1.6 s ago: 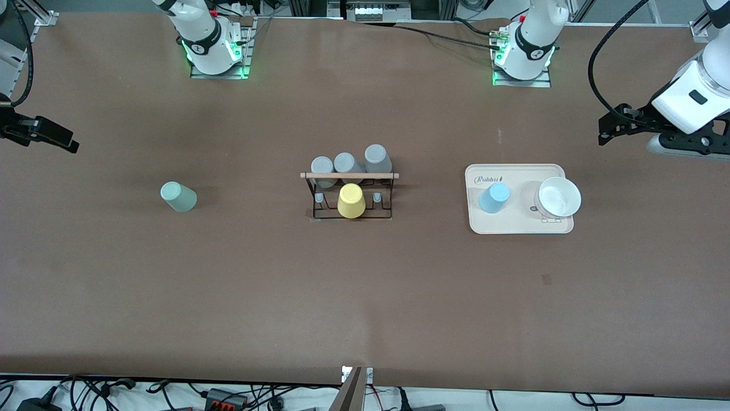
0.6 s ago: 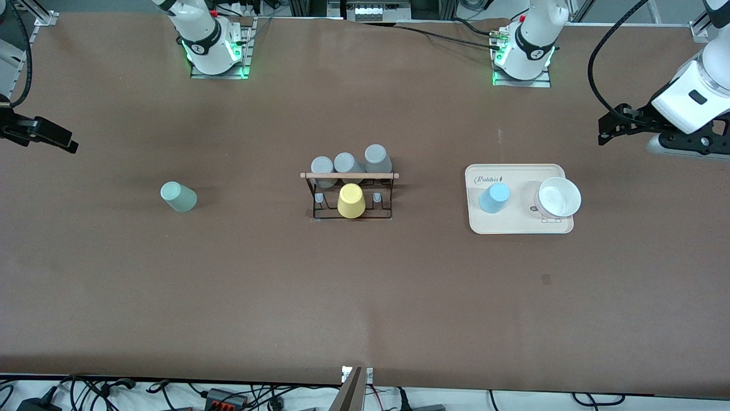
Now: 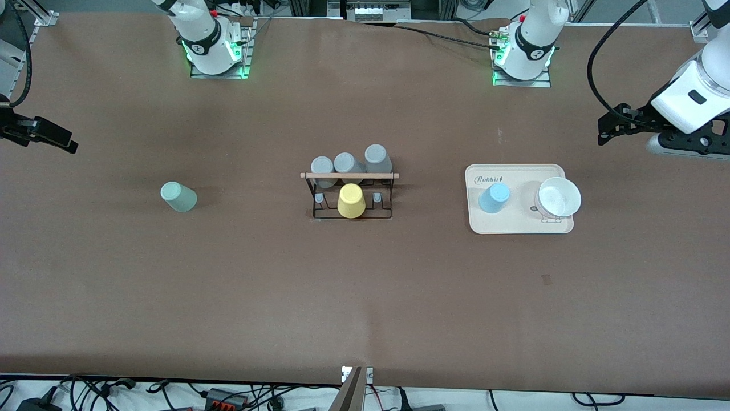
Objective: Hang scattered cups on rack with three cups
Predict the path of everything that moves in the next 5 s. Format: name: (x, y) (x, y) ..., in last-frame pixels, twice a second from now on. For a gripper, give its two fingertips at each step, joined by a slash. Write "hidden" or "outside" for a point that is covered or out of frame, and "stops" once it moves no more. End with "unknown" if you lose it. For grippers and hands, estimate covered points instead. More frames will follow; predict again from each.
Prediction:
blue cup: (494, 198) (494, 198) (494, 198) (494, 198) (494, 198) (494, 198) (494, 198) (496, 201) (497, 205) (488, 210) (429, 209)
robot's left gripper: (601, 141)/(649, 146) (601, 141)/(648, 146) (594, 140)/(640, 145) (563, 172)/(602, 176) (501, 199)/(536, 202) (485, 193)/(516, 198) (483, 192)/(513, 196) (484, 193)/(509, 196) (487, 198)/(508, 201) (488, 199)/(513, 204) (419, 202)/(445, 202)

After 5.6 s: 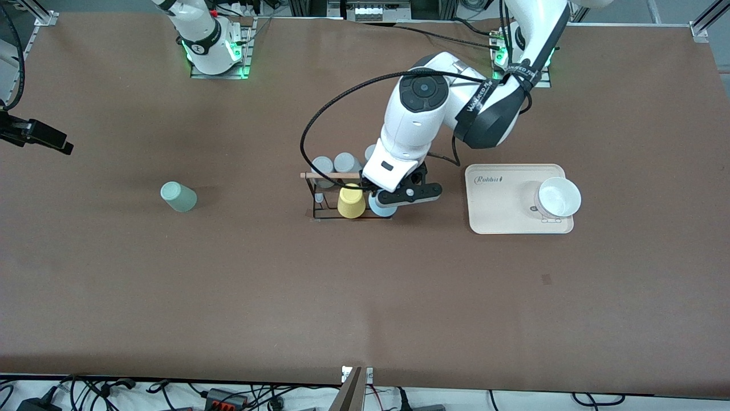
robot's left gripper: (374, 193)/(399, 189) (367, 189)/(391, 186) (367, 190)/(390, 186) (365, 191)/(389, 188) (364, 193)/(390, 189) (364, 198)/(398, 194) (412, 196)/(451, 200) (508, 182)/(554, 190) (617, 161)/(661, 167) (617, 160)/(663, 164) (615, 152)/(659, 152)
robot's right gripper: (26, 142)/(69, 150) (30, 145)/(72, 152) (39, 147)/(80, 154) (58, 155)/(97, 162) (102, 175)/(135, 180) (138, 187)/(169, 191) (147, 189)/(177, 193) (151, 192)/(180, 194) (151, 190)/(180, 192) (155, 190)/(179, 192) (155, 192)/(174, 194)

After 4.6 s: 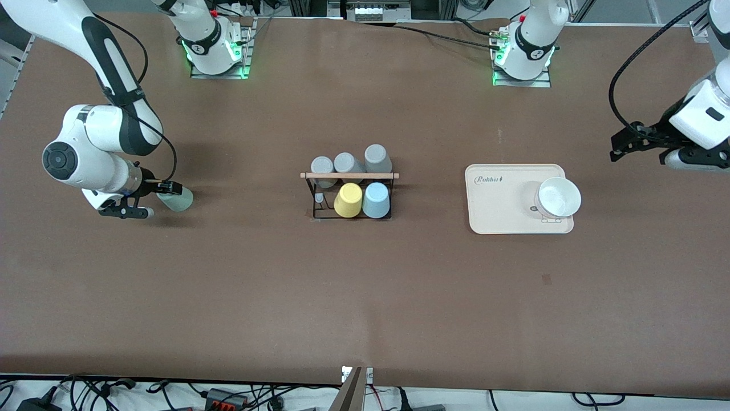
mint green cup: (175, 196) (170, 199) (168, 194) (222, 200) (272, 204) (292, 202) (304, 202) (311, 201) (318, 200) stops
robot's left gripper: (614, 157)/(659, 160) (615, 152)/(660, 152) (621, 144)/(667, 145) (642, 132)/(692, 132) (639, 132)/(689, 132) (640, 128)/(690, 128) stops
robot's right gripper: (157, 190)/(178, 192) (153, 192)/(173, 194) (149, 188)/(171, 188) (218, 189)/(240, 189) (251, 195)/(274, 196) (282, 192)/(305, 195) (287, 192)/(309, 196) (296, 188)/(318, 192) (301, 188)/(323, 192) stops

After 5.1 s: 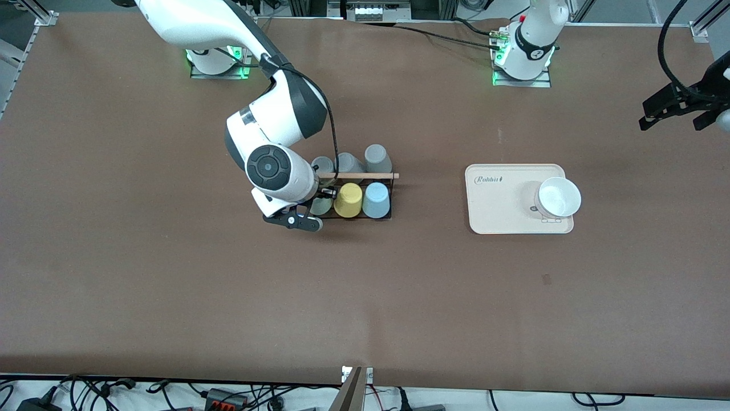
robot's right gripper: (304, 190)/(325, 195) (282, 196)/(317, 204) (215, 210)/(249, 226) (174, 215)/(206, 234) (126, 211)/(162, 224) (117, 203)/(155, 215) (78, 183)/(112, 199) (63, 158)/(100, 170) (47, 157)/(84, 171) stops

